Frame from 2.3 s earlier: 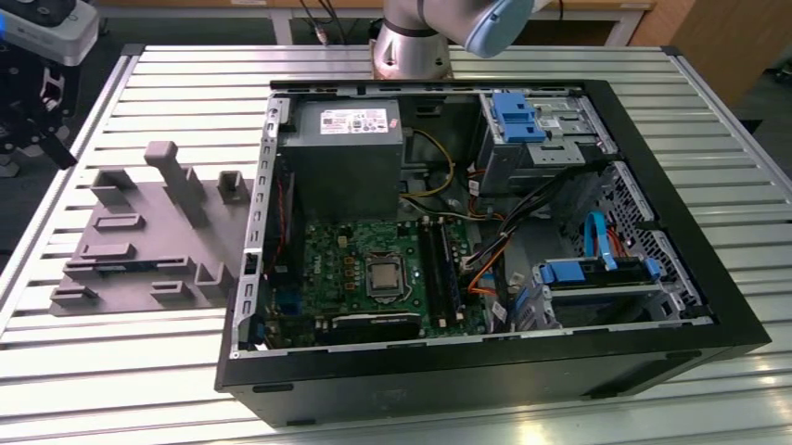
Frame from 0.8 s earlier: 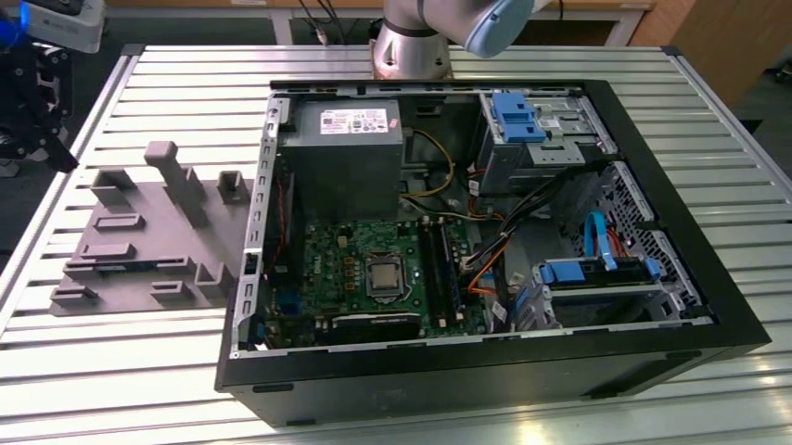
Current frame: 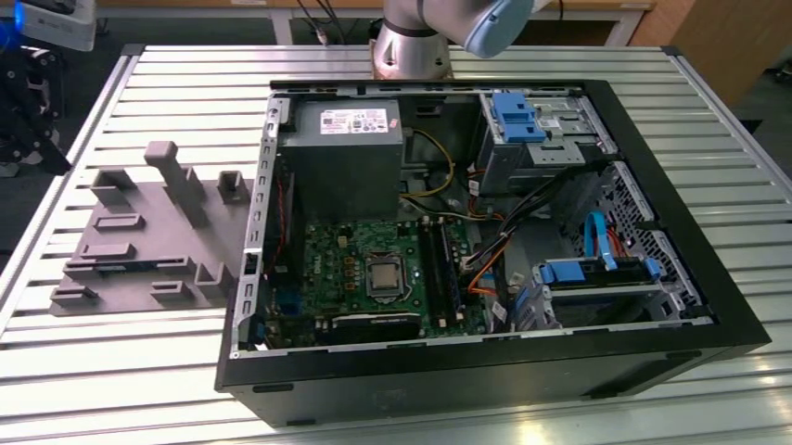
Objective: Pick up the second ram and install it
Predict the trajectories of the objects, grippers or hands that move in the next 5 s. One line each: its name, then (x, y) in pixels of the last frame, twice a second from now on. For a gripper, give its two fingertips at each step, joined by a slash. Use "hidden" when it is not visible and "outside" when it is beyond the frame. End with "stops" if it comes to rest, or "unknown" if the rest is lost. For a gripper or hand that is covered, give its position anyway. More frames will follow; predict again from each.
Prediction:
gripper: (55, 184)/(55, 184) (54, 186)/(54, 187) (54, 188)/(54, 188) (57, 183)/(51, 194) (63, 176)/(46, 204) (67, 178)/(46, 214) (68, 180)/(48, 216) (70, 182)/(50, 218) stops

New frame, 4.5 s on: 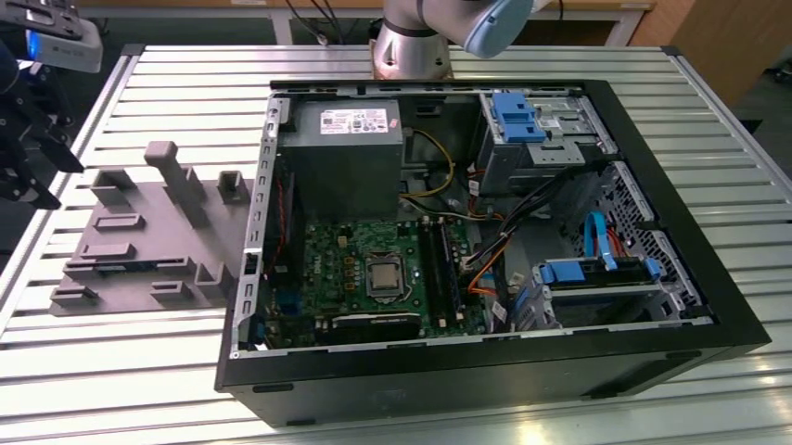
gripper: (72, 184)/(52, 220) (74, 185)/(53, 221) (75, 186)/(55, 222) (75, 187)/(55, 222) (76, 188)/(56, 223) (77, 189)/(57, 224) (78, 190)/(58, 225) (79, 191)/(59, 226) (80, 192)/(61, 228) stops

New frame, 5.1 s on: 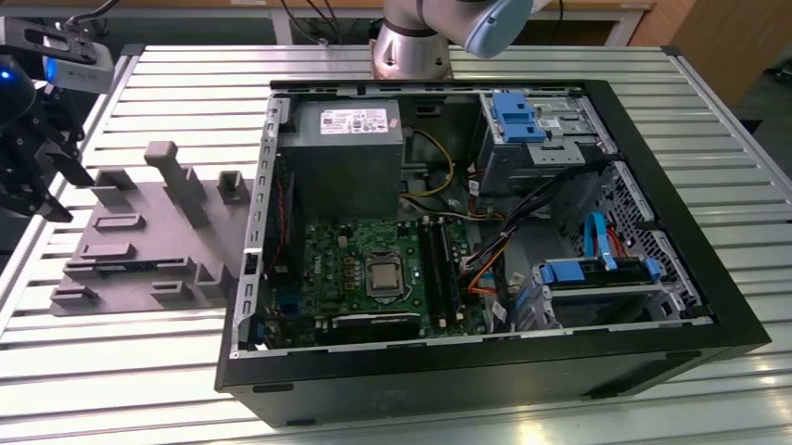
gripper: (83, 197)/(64, 232) (84, 198)/(65, 233) (86, 203)/(67, 238) (89, 210)/(71, 245) (93, 215)/(76, 250) (95, 219)/(79, 253) (98, 223)/(82, 257) (102, 226)/(86, 260) stops

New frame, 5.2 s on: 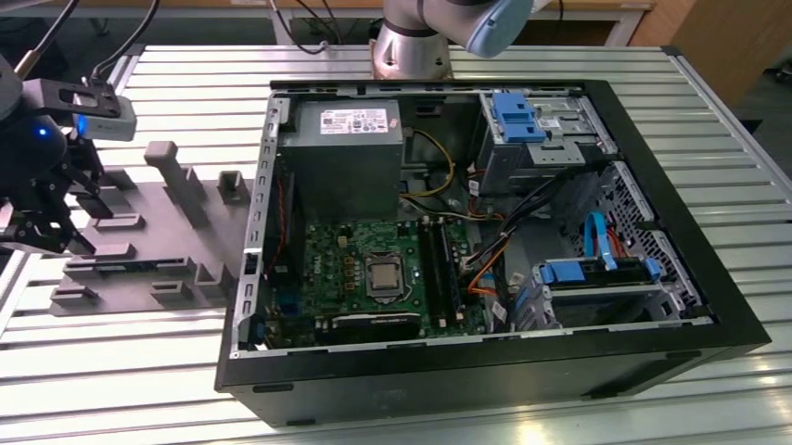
gripper: (104, 228)/(88, 262) (104, 228)/(89, 262) (104, 229)/(89, 263) (106, 231)/(91, 265) (110, 235)/(95, 269) (112, 239)/(98, 272) (114, 242)/(100, 276) (118, 246)/(104, 279) (121, 250)/(108, 283) (123, 254)/(111, 283) (123, 258)/(114, 280)

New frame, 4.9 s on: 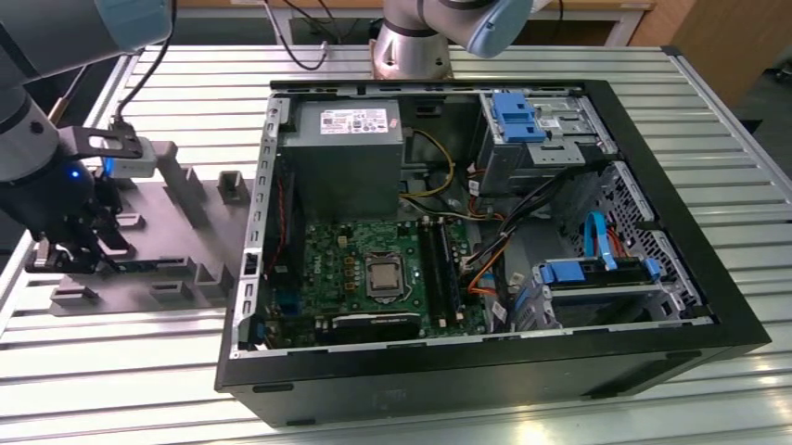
gripper: (122, 258)/(114, 280) (125, 261)/(117, 282) (127, 263)/(119, 284) (127, 267)/(121, 282) (127, 268)/(121, 283) (126, 271)/(123, 280) stops

